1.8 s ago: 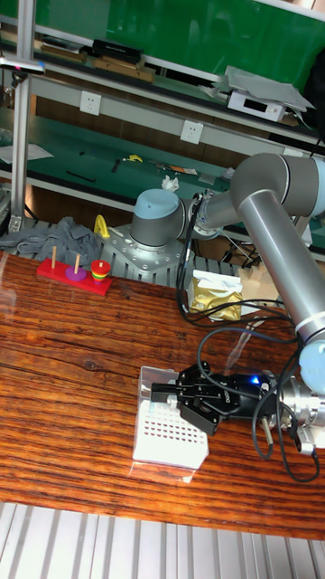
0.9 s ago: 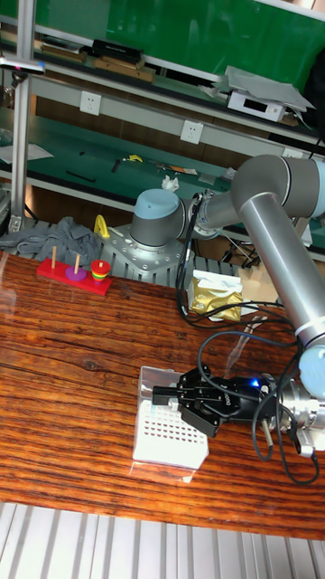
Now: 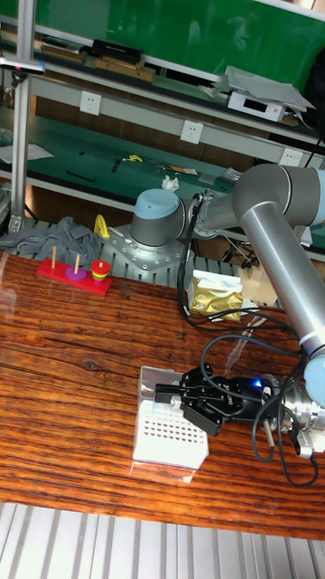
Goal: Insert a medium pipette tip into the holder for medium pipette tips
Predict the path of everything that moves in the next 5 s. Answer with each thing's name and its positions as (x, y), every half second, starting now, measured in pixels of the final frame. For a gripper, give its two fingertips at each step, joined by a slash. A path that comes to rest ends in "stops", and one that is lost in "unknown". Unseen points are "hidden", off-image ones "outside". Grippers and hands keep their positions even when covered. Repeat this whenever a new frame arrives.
light blue pipette tip: (155, 407) (157, 407) (157, 408) (153, 408) (150, 409) (151, 409) (153, 410) (154, 411) (154, 412) (150, 412) (146, 413)
black two-finger gripper: (156, 389)/(156, 397) (158, 390)/(157, 398) (158, 390)/(157, 398) (154, 390)/(153, 398) (150, 390)/(150, 398) (151, 391)/(151, 399) (153, 392)/(153, 400) (155, 393)/(154, 401) (154, 394)/(154, 402) (151, 394)/(150, 402) (146, 394)/(145, 402)

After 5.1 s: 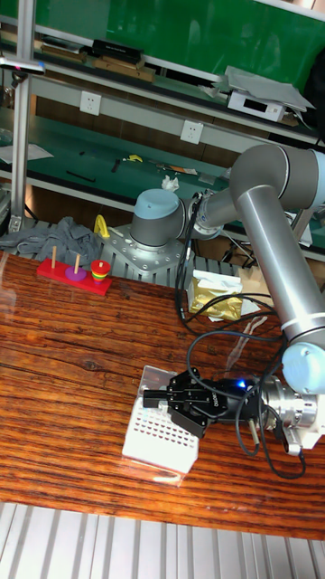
light blue pipette tip: (145, 413) (144, 417) hidden hidden (145, 420) (145, 420) hidden hidden hidden hidden (145, 420)
black two-finger gripper: (145, 394)/(144, 402) (144, 399)/(143, 408) (143, 405)/(143, 419) (141, 404)/(141, 423) (138, 403)/(139, 426) (131, 401)/(131, 426) (129, 403)/(130, 426) (132, 407)/(133, 425) (135, 410)/(135, 424) (145, 411)/(146, 422) (158, 410)/(158, 419)

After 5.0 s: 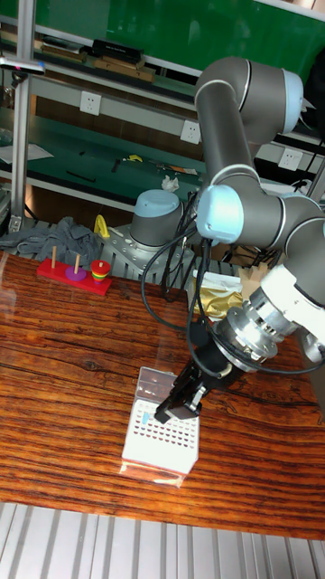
black two-finger gripper: (158, 410)/(158, 419) (180, 411)/(182, 418) (199, 412)/(202, 416) (207, 413)/(209, 418) (214, 414)/(216, 419) (232, 426)/(233, 433) (246, 434)/(247, 443) (242, 429)/(243, 437) (238, 423)/(240, 431) (236, 421)/(238, 428) (234, 420)/(236, 426)

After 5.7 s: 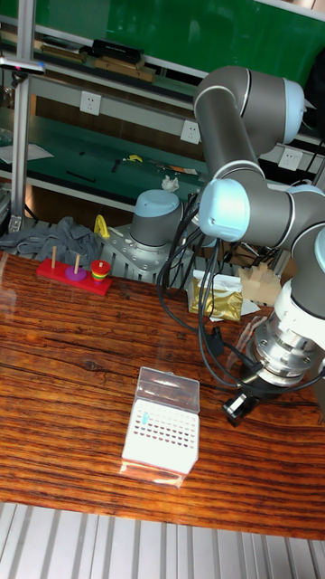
black two-finger gripper: (232, 419)/(234, 425) (237, 417)/(238, 424) (243, 418)/(243, 425) (249, 419)/(249, 426) (257, 420)/(256, 428) (268, 423)/(266, 431) (274, 423)/(272, 430) (280, 420)/(277, 428) (287, 418)/(283, 425) (287, 416)/(283, 422) (284, 414)/(279, 418)

